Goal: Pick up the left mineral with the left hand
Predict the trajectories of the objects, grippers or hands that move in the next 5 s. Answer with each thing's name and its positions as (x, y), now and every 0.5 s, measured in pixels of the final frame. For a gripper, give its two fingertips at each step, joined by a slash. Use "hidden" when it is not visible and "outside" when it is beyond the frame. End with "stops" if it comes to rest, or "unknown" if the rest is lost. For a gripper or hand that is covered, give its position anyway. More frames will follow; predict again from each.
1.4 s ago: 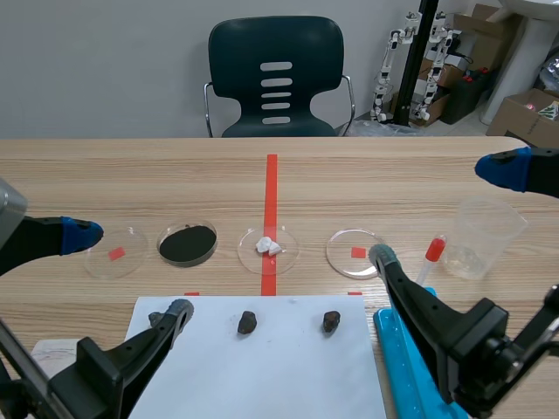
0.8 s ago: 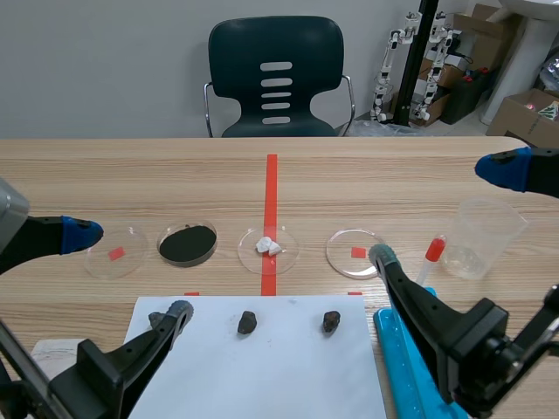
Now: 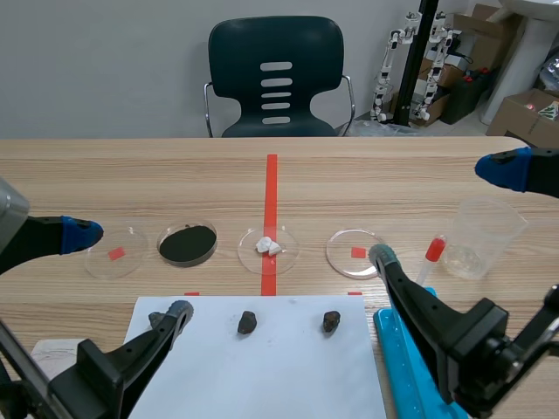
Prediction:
robot's left gripper: (103, 243)/(182, 304) (77, 261)/(163, 293) (85, 301)/(163, 295) (112, 282)/(184, 271) (122, 307)/(193, 308) (129, 309)/(201, 310) (125, 319)/(196, 320) (139, 317)/(189, 318) (146, 324)/(179, 324) (160, 322)/(173, 323) (161, 307)/(174, 307)

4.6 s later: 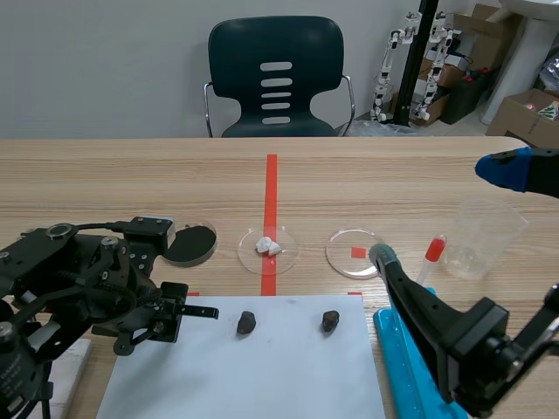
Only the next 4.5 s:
grey mineral stone: hidden hidden (150, 265) (148, 258) (144, 246) (141, 238) stops
robot's left gripper: (160, 322)/(173, 322) (157, 301)/(170, 302) (157, 273)/(171, 273) (145, 247)/(162, 252) (147, 236)/(165, 244) stops

